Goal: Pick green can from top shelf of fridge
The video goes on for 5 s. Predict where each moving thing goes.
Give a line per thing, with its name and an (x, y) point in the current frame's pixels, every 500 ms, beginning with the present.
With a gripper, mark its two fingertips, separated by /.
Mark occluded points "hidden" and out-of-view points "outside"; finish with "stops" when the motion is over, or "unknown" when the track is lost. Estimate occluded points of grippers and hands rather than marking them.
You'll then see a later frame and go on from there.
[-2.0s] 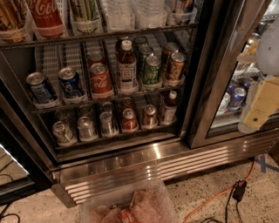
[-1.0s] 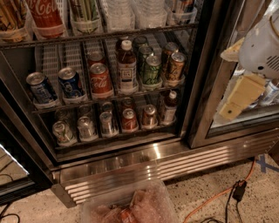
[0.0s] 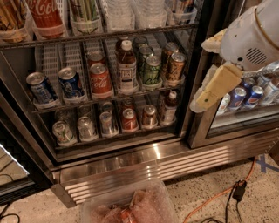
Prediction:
robot gripper: (195, 108)/(203, 45) (176, 91)/(191, 40) (157, 71)/(178, 30) (149, 61)/(171, 23) (140, 55)/(166, 18) (123, 55)/(152, 18) (108, 58)/(137, 19) (99, 60)/(127, 20) (96, 60)/(124, 20) (90, 57)/(118, 17) (82, 52)/(109, 12)

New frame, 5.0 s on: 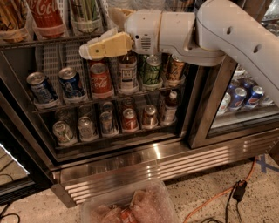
robot gripper: (82, 52)/(109, 12) (74, 49)/(101, 8) (65, 50)/(94, 7) (64, 46)/(96, 7) (64, 44)/(100, 7) (63, 41)/(101, 5) (61, 35)/(99, 1) (60, 35)/(97, 1) (59, 36)/(96, 0) (58, 35)/(94, 0) (54, 34)/(91, 0)

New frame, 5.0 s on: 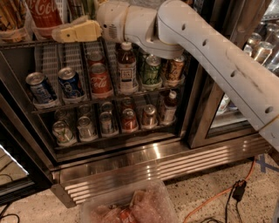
green can: (83, 15) (81, 15) (81, 15) (81, 15) (81, 14) (81, 14) (81, 13) (81, 13) (80, 11) (80, 9) (80, 7)
robot gripper: (54, 34)/(91, 0) (52, 31)/(89, 0) (58, 20)/(86, 0) (65, 10)/(84, 0) (65, 10)/(84, 0) (65, 9)/(84, 0) (65, 9)/(84, 0) (64, 8)/(84, 0) (64, 7)/(83, 0) (64, 5)/(83, 0) (64, 3)/(83, 0)

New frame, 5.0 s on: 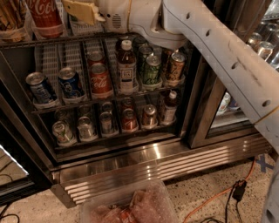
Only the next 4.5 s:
green can: (80, 7) (77, 6) (72, 8) (68, 12) (67, 17) (68, 21) (71, 24) (75, 28) (77, 29) (79, 30)
robot gripper: (64, 3)/(83, 0) (62, 2)/(81, 0) (58, 3)/(76, 0) (56, 7)/(73, 1) (57, 14)/(73, 3) (63, 20)/(76, 6) (68, 27)/(79, 9) (70, 32)/(81, 12) (71, 34)/(83, 13) (72, 35)/(83, 13)

